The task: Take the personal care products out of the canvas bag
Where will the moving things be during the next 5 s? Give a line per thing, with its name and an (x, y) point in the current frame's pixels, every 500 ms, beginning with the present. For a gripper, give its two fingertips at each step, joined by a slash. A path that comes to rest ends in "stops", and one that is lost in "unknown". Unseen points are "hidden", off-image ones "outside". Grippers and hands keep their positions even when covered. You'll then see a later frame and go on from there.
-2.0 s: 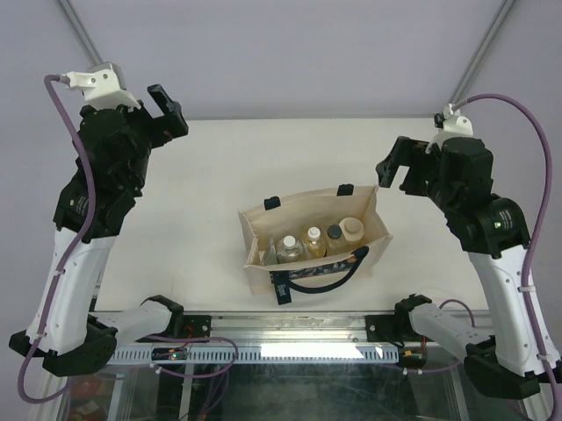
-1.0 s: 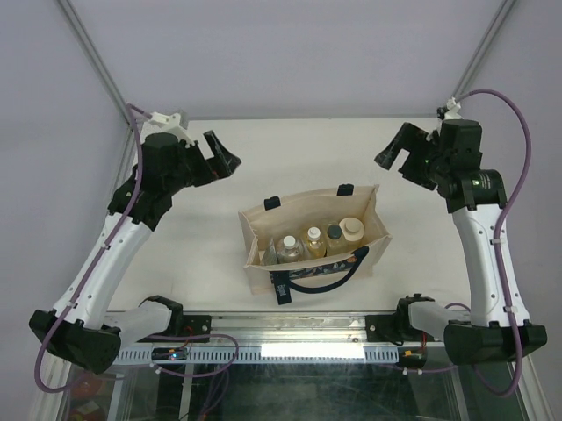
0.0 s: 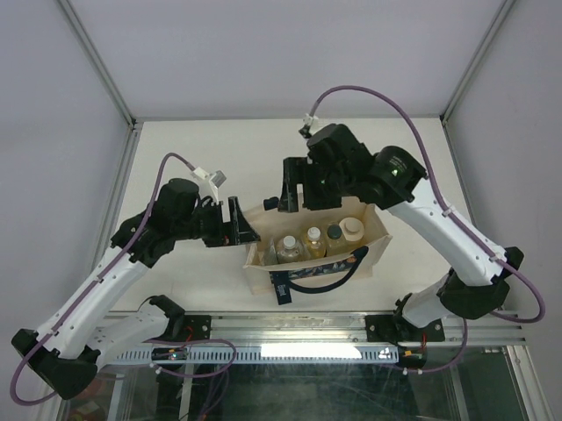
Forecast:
silver squeeze tube: (270, 258) (270, 258) (270, 260) (270, 260) (269, 258) (289, 249) (305, 193) (346, 139) (392, 151) (400, 157) (407, 162)
robot's left gripper: (240, 240)/(259, 238) (242, 252)/(252, 249) (246, 258)/(250, 257) (246, 257)/(250, 255) (246, 254)/(253, 251) (247, 252)/(255, 249) (247, 250)/(257, 247) (242, 244)/(259, 240) (235, 235)/(256, 235) (232, 225)/(254, 226) (229, 223)/(252, 224)
robot's right gripper: (280, 208)/(307, 205) (264, 242)/(284, 242) (265, 249)/(278, 251) (269, 253)/(273, 254) (272, 248)/(273, 248) (299, 237)/(301, 237) (322, 188)/(323, 189) (358, 127)/(360, 128) (400, 147)/(401, 148) (412, 151)/(414, 152) (415, 154)/(416, 155)

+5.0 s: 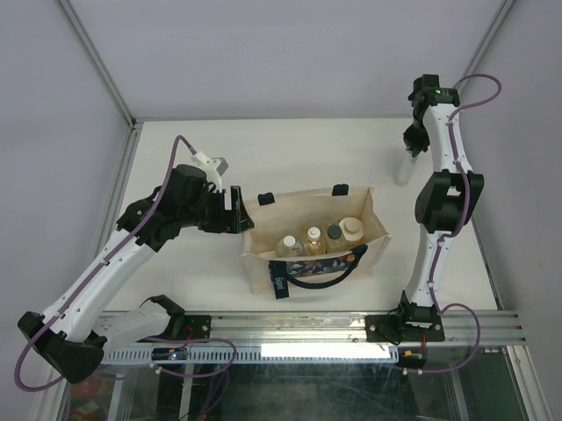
robot's left gripper: (229, 223)/(252, 224) (231, 221)/(254, 222) (238, 223)/(260, 224) (238, 235)/(258, 234) (240, 251)/(257, 248) (246, 263)/(262, 260) (250, 275)/(264, 272) stops
robot's right gripper: (415, 154)/(416, 155) (407, 146)/(420, 158) (409, 142)/(431, 160) (396, 139)/(421, 158) (314, 174)/(339, 180) (293, 261)/(310, 256) (293, 285)/(308, 279) (273, 259)/(298, 251) (282, 245)/(300, 237) (278, 244)/(296, 237) (282, 241)/(291, 236)

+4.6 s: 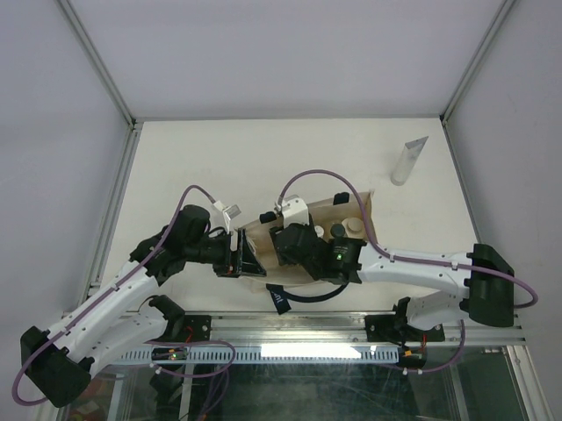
silver bottle with white cap: (290, 254) (291, 252) (293, 248) (301, 231) (341, 186) (385, 176) (403, 184) (408, 185) stops
robot's left gripper: (251, 275)/(265, 272) (251, 274)/(265, 272) (250, 273)/(265, 270) (251, 270)/(266, 267) (250, 269)/(266, 266) (250, 267)/(267, 265) (249, 258)/(267, 258) (247, 251)/(267, 252) (247, 250)/(268, 251) (244, 248)/(265, 247) (242, 247)/(262, 241)
robot's right gripper: (278, 245)/(296, 237) (282, 241)/(291, 236) (286, 231)/(296, 228) (303, 205)/(313, 206) (362, 146)/(371, 152) (412, 146)/(423, 151) (418, 179)/(428, 184) (422, 168)/(431, 172) (419, 164)/(427, 168) (410, 167)/(430, 175) (381, 159)/(404, 168)

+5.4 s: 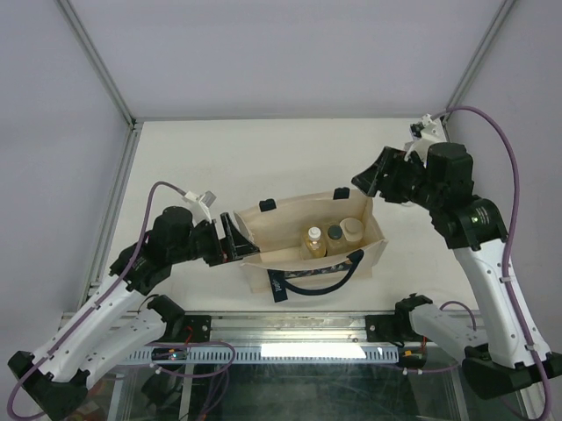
amber bottle with white cap: (313, 246) (313, 246) (313, 246) (313, 246) (313, 246) (315, 238) (321, 207) (333, 174) (379, 181) (408, 214) (422, 213)
robot's left gripper: (242, 255)/(258, 249) (248, 266)/(263, 261) (251, 272)/(265, 268) (251, 272)/(265, 267) (253, 270)/(268, 266) (254, 269)/(269, 264) (253, 269)/(268, 265) (253, 269)/(268, 266) (251, 270)/(267, 267) stops
robot's right gripper: (353, 180)/(372, 183) (316, 227)/(331, 221) (307, 242)/(327, 231) (303, 238)/(318, 230) (302, 244)/(319, 233) (301, 242)/(317, 234) (313, 210)/(330, 213) (344, 151)/(356, 162) (396, 140)/(415, 150) (410, 189)/(429, 197) (432, 197)/(448, 208)

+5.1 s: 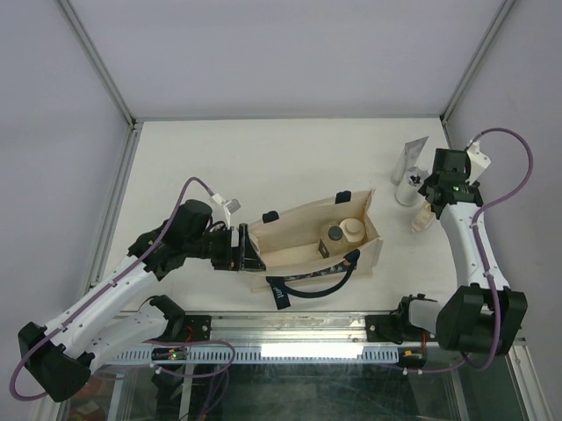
clear bottle with dark cap: (333, 243) (333, 243) (333, 243) (333, 243) (333, 243) (333, 243) (332, 243) (323, 236) (310, 212) (325, 175) (368, 173)
robot's right gripper: (433, 192)/(448, 203) (423, 195)/(438, 204) (423, 178)/(450, 197) (369, 194)/(389, 200) (326, 232)/(348, 227) (321, 239)/(346, 227) (322, 245)/(341, 235) (320, 240)/(335, 234) (317, 207)/(332, 210) (330, 167)/(340, 177) (381, 152)/(393, 164)

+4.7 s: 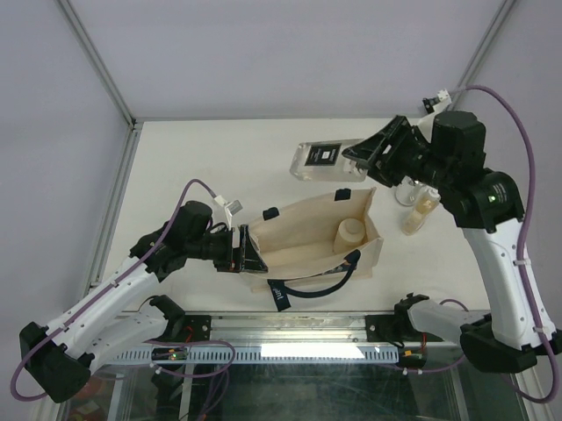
clear bottle with dark cap: (330, 160) (392, 181) (412, 227) (424, 242) (426, 237) stops
robot's right gripper: (345, 152)/(355, 163) (403, 167)/(417, 178) (413, 227)/(430, 236) (424, 232)/(438, 242) (424, 222)/(438, 231) (423, 216)/(448, 232) (399, 180)/(428, 189) (339, 215)/(356, 210) (338, 250)/(363, 252) (345, 251)/(373, 257) (341, 233)/(366, 231)

